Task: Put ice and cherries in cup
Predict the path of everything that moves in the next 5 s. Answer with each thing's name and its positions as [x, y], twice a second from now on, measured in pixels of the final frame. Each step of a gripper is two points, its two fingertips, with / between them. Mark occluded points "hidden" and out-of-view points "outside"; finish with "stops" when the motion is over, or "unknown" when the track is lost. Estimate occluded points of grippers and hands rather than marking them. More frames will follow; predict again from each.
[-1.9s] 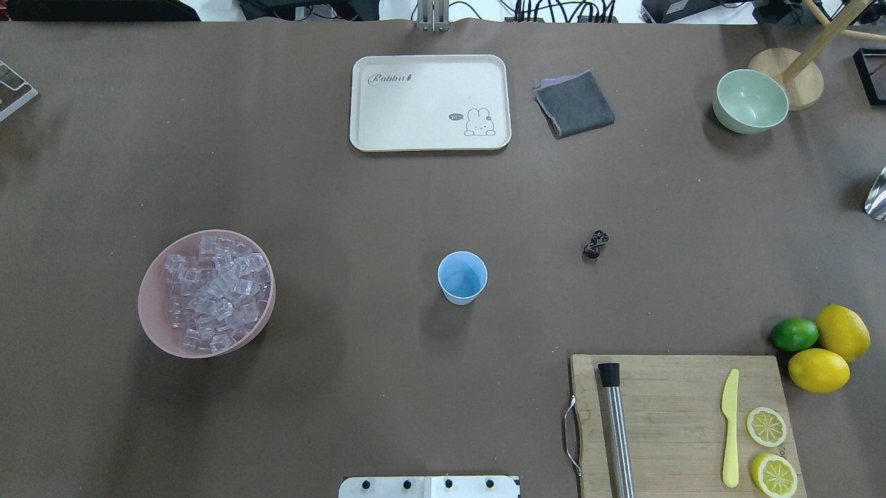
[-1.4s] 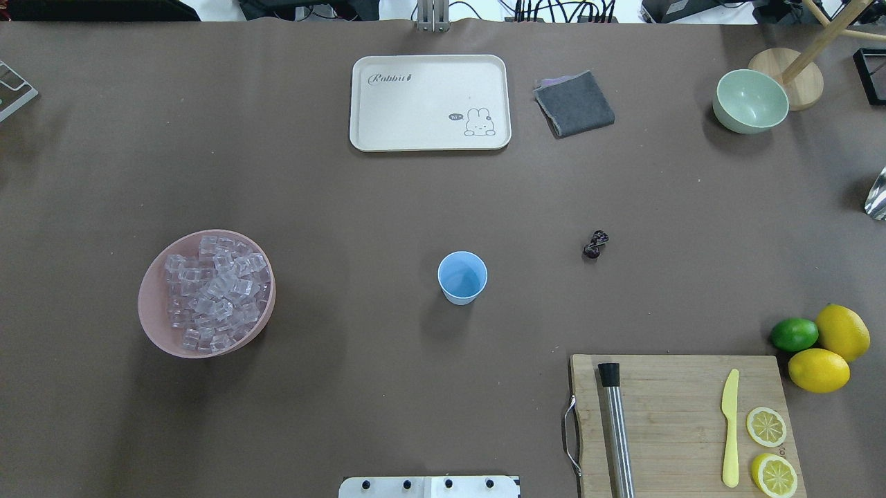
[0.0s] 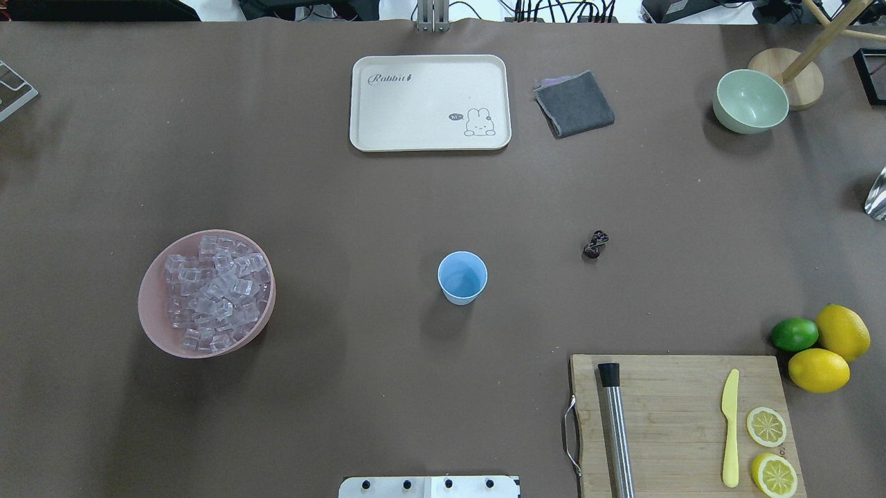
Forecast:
robot's left gripper: outside outside outside outside/[12, 219] [78, 237]/[125, 255] [154, 264]/[202, 280] [184, 282]/[232, 298] [191, 297]/[238, 313] [198, 306]/[237, 319] [207, 309]/[231, 317] [211, 308]/[226, 313]
robot's right gripper: outside outside outside outside [885, 173]/outside stops

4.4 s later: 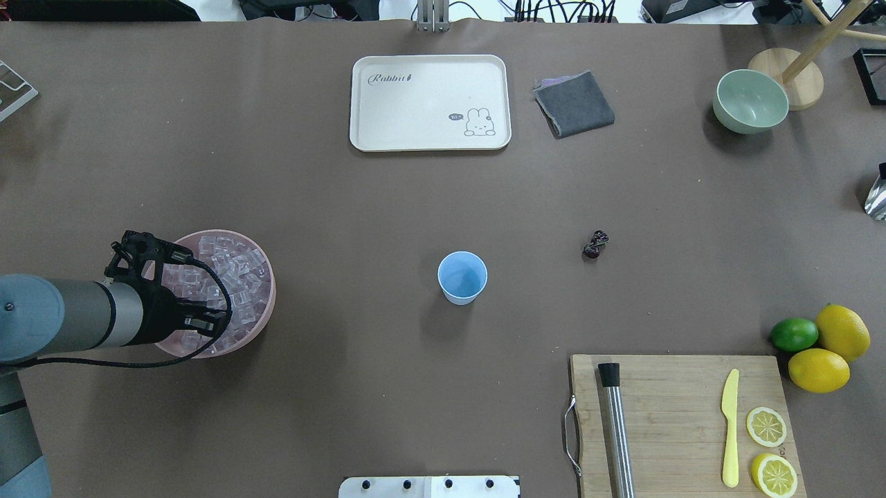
clear ice cube: [223, 322] [221, 319] [227, 311] [270, 294] [346, 269] [410, 256] [440, 272] [471, 288] [478, 277] hidden [457, 282]
robot's left gripper: [207, 309]/[231, 317] [211, 309]/[226, 314] [213, 303]/[228, 308] [248, 290]/[262, 293] [342, 263]/[356, 264] [403, 253]/[417, 252] [441, 266]/[457, 266] [458, 283]/[474, 283] [463, 270]/[479, 268] [446, 270]/[487, 266] [400, 280]/[448, 279]

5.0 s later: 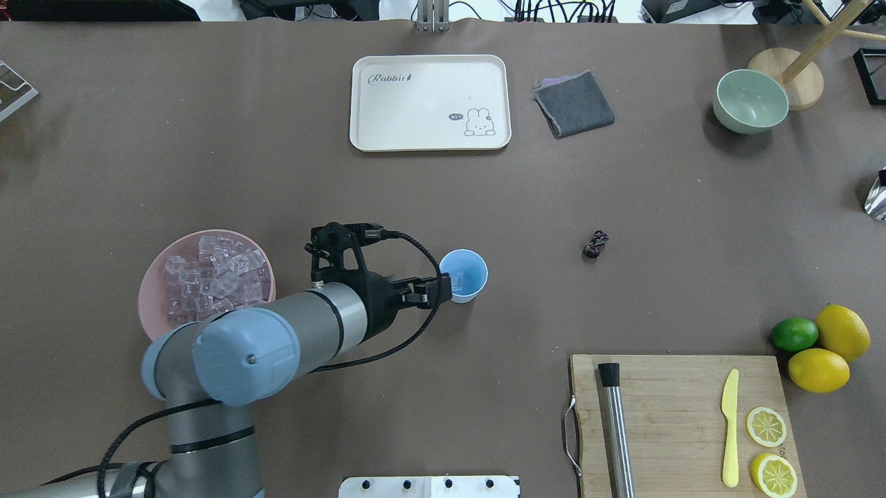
robot's left gripper: [399, 280]/[448, 280] [287, 275]/[334, 283] [213, 257]/[257, 274] [210, 258]/[254, 275] [211, 259]/[257, 277] [212, 266]/[258, 285] [218, 275]/[263, 295] [217, 278]/[262, 298] [219, 279]/[261, 298] [225, 281]/[258, 296] [231, 283]/[256, 294]

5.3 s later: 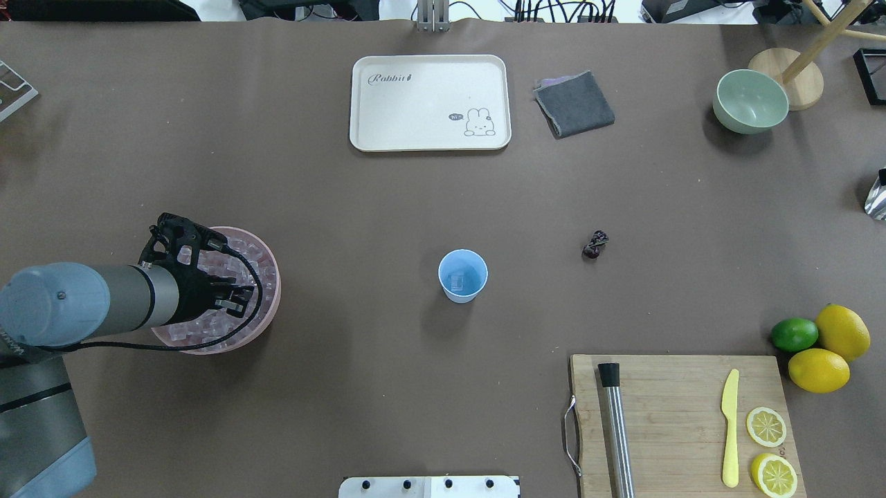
clear ice cube: [248, 300] [260, 293] [273, 285] [346, 259] [418, 261] [449, 261] [470, 260] [474, 269] [466, 283] stops
robot's left gripper: [236, 285]/[253, 293] [238, 284]/[253, 291] [255, 277]/[271, 282] [330, 259]/[345, 259] [411, 259]/[428, 257] [449, 253]/[465, 250] [454, 256]/[474, 253] [437, 267]/[487, 260] [382, 280]/[438, 283] [262, 286]/[321, 298] [195, 296]/[254, 310]

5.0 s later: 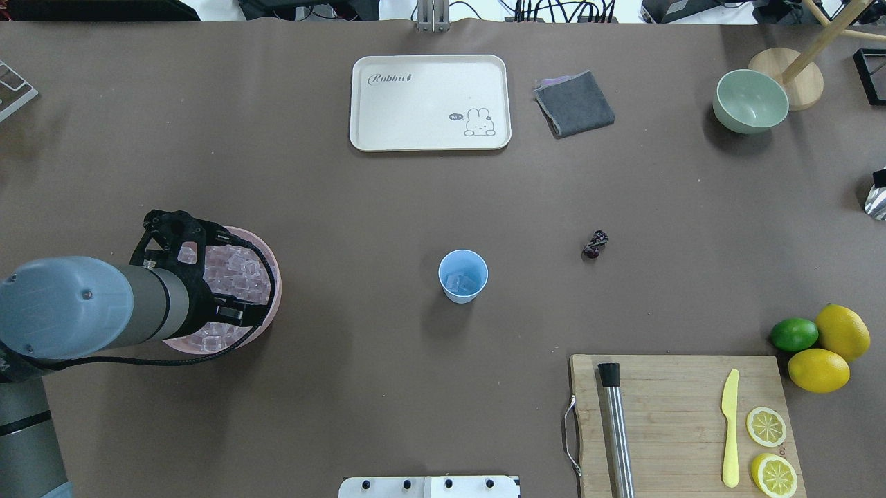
clear ice cube: hidden hidden hidden [248, 304] [247, 304] [247, 302] [245, 302] [247, 298] [290, 281] [373, 259] [421, 251]
robot's left gripper: [195, 296]/[254, 310] [194, 297]/[251, 311] [208, 290]/[252, 300] [205, 284]/[246, 293] [206, 285]/[245, 295] [209, 288]/[243, 297] [215, 291]/[235, 296] [220, 288]/[233, 292] [267, 273]/[280, 275] [365, 259]/[378, 258] [416, 252]/[428, 250]

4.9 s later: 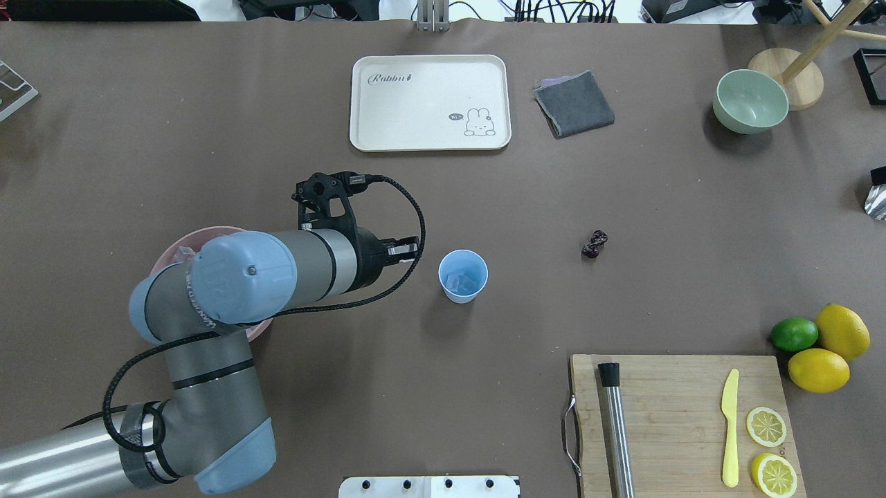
clear ice cube: [414, 249] [439, 257] [464, 264] [471, 274] stops
robot's left gripper: [401, 252]/[414, 250] [442, 264]/[455, 261] [458, 263]/[471, 260] [433, 270]/[476, 261] [358, 270]/[409, 282] [203, 236]/[258, 255] outside/[45, 237] outside stops
robot's right gripper: [876, 180]/outside [873, 182]/outside [872, 183]/outside [865, 183]/outside [822, 168]/[875, 169] [717, 169]/[771, 173] [621, 191]/[677, 197] [586, 230]/[641, 232] [574, 242]/[621, 245] [583, 244]/[610, 247] [585, 247]/[610, 250]

